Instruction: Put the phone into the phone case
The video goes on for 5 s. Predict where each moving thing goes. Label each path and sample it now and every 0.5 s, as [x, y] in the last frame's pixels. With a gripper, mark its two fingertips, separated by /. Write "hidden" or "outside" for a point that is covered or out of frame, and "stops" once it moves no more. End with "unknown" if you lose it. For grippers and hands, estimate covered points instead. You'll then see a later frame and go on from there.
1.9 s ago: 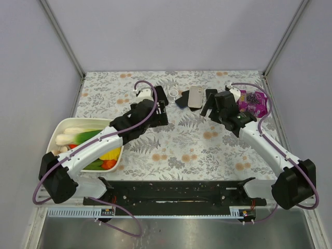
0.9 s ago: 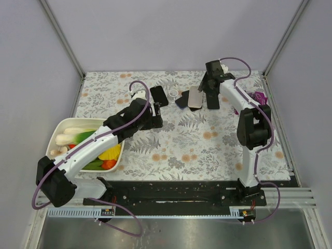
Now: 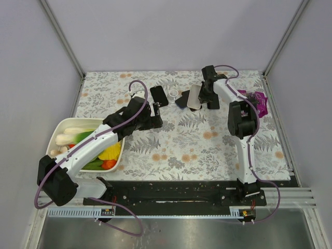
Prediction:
beige phone case: [195, 96] [197, 104] [190, 139] stops
left gripper: [161, 126]/[156, 104] [160, 124]/[154, 103] [168, 108]/[160, 88] [177, 103]/[181, 85] [179, 100]/[184, 83] [180, 98]/[186, 81] [182, 97]/[186, 80] [181, 96]/[184, 79] [180, 96]/[184, 78] [180, 96]/[183, 77] [179, 96]/[181, 77]
right gripper: [200, 100]/[203, 102] [203, 106]/[205, 108] [197, 141]/[199, 143] [190, 133]/[204, 138] [193, 127]/[207, 133] [196, 120]/[210, 127] [200, 111]/[212, 119] [197, 93]/[207, 104] [195, 92]/[203, 101] [192, 90]/[201, 98] [192, 92]/[198, 97]

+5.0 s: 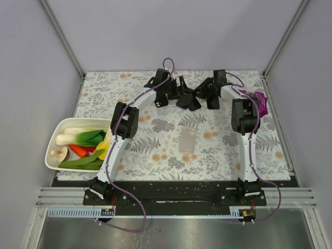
dark blue phone: [186, 99] [186, 99] [187, 100] [189, 102] [189, 103] [188, 103] [187, 105] [187, 106] [196, 115] [200, 126] [200, 130]
clear phone case with white ring: [173, 93] [174, 94] [175, 96] [178, 98] stops
left gripper: [179, 96]/[181, 77] [181, 97]/[178, 78] [184, 98]/[175, 81] [185, 102]/[175, 85] [184, 103]/[174, 87] [183, 104]/[174, 87] [181, 105]/[173, 88] [180, 109]/[172, 90] [182, 123]/[181, 105] [182, 135]/[185, 120] [181, 137]/[184, 128]
right gripper: [192, 92]/[198, 96] [192, 92]/[197, 96] [193, 93]/[197, 98] [194, 94]/[198, 98] [194, 95]/[197, 99] [193, 96]/[196, 100] [192, 97]/[195, 101] [195, 98]/[198, 103] [204, 107]/[206, 111] [208, 118]/[210, 122] [208, 122]/[210, 125]

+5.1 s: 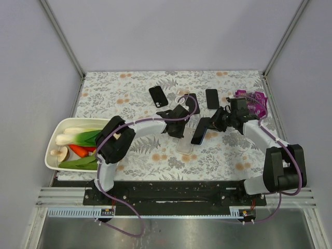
beige phone case: [186, 141] [182, 144] [177, 147] [174, 150] [173, 151] [174, 152] [175, 152] [177, 152] [179, 152] stops
dark blue phone: [200, 131] [192, 137] [183, 143] [176, 148] [174, 150] [174, 151] [175, 151] [177, 151] [179, 151] stops
left gripper: [181, 137]/[184, 130] [175, 141]/[178, 133] [170, 145]/[172, 135] [165, 149]/[167, 138] [166, 151]/[167, 140] [166, 151]/[168, 142] [167, 152]/[169, 142] [168, 153]/[169, 143] [170, 157]/[171, 147] [172, 159]/[173, 149] [173, 161]/[174, 151]
right gripper: [208, 122]/[210, 126] [199, 128]/[201, 131] [190, 133]/[192, 137] [181, 138]/[184, 142] [180, 139]/[182, 143] [180, 140]/[183, 144] [182, 140]/[186, 144] [184, 141]/[189, 145] [185, 147]/[189, 151] [185, 150]/[188, 154] [183, 152]/[188, 156]

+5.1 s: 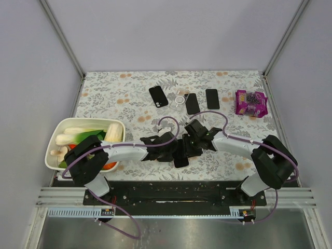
left gripper: [173, 161]/[174, 151] [173, 162]/[174, 152] [172, 163]/[173, 154] [172, 165]/[173, 156] [172, 165]/[173, 156] [172, 165]/[173, 156] [172, 165]/[173, 156] [171, 164]/[172, 155] [166, 152]/[168, 146] [168, 150]/[171, 144] [170, 147]/[173, 142]
right gripper: [183, 152]/[188, 156] [185, 153]/[189, 157] [187, 154]/[190, 158] [189, 156]/[191, 160] [189, 156]/[191, 161] [188, 157]/[190, 162] [185, 158]/[188, 163] [184, 157]/[187, 162] [183, 144]/[186, 148] [183, 141]/[185, 144] [185, 139]/[188, 143]

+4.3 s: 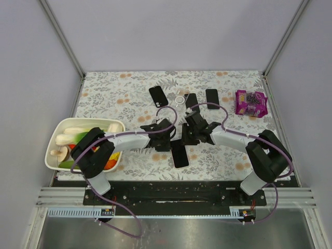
left gripper: [168, 150]/[171, 145] [169, 148]/[172, 143] [170, 145]/[173, 141] [171, 144]/[174, 140] [172, 143]/[175, 139] [171, 142]/[174, 138] [170, 140]/[173, 136] [169, 140]/[172, 136] [168, 142]/[171, 138] [183, 151]/[184, 132] [191, 154]/[194, 138]
right gripper: [182, 141]/[185, 145] [184, 140]/[187, 143] [187, 138]/[189, 141] [187, 138]/[190, 141] [187, 138]/[190, 141] [183, 139]/[186, 142] [180, 139]/[183, 142] [180, 140]/[182, 143] [189, 141]/[194, 143] [196, 136]/[205, 140] [199, 135]/[210, 139]

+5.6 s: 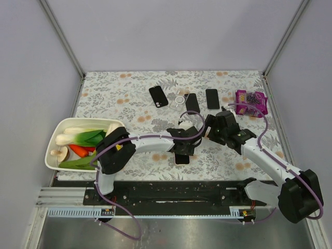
beige phone case: [182, 151] [168, 140] [147, 129] [143, 129] stops
dark blue phone: [182, 151] [168, 140] [147, 129] [143, 129] stops
clear phone case with white ring: [179, 100] [179, 100] [179, 100] [179, 100] [179, 100] [179, 100] [179, 100] [180, 100] [181, 106] [182, 121] [178, 138]
left gripper: [192, 154]/[194, 142] [176, 143]/[179, 130] [155, 131]/[158, 114] [152, 130]/[154, 112] [149, 126]/[148, 106] [147, 128]/[146, 106] [145, 132]/[144, 109] [146, 134]/[143, 111] [149, 136]/[144, 114] [154, 137]/[146, 116] [157, 140]/[151, 119]
right gripper: [202, 135]/[211, 140] [196, 133]/[207, 138] [188, 124]/[201, 130] [185, 118]/[198, 124] [186, 102]/[195, 106] [184, 98]/[191, 102] [181, 98]/[187, 101] [182, 99]/[187, 101] [185, 104]/[188, 107] [188, 119]/[192, 121] [182, 131]/[192, 133]

